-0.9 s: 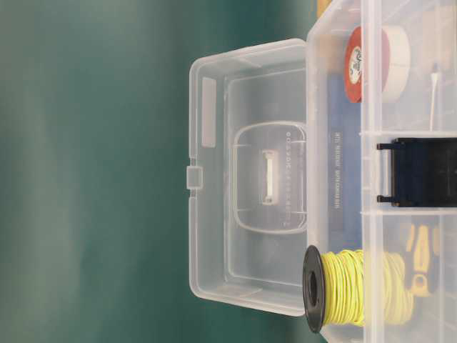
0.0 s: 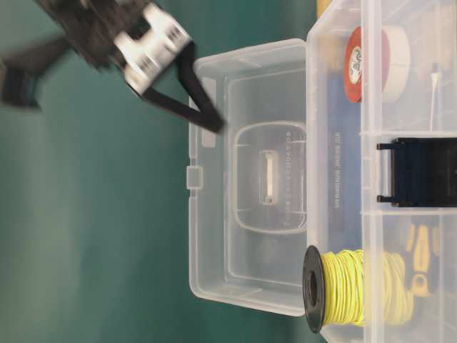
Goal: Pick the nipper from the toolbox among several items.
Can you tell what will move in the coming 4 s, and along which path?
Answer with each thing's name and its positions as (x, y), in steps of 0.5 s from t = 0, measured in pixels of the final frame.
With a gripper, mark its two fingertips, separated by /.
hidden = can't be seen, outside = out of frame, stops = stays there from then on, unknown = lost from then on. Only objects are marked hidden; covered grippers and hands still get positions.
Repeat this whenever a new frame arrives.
black robot gripper: (218, 131)/(224, 125) (354, 178)/(357, 170) (394, 191)/(397, 183) (352, 179)/(354, 168) (309, 165)/(311, 153) (349, 153)/(350, 140) (456, 146)/(456, 132) outside outside

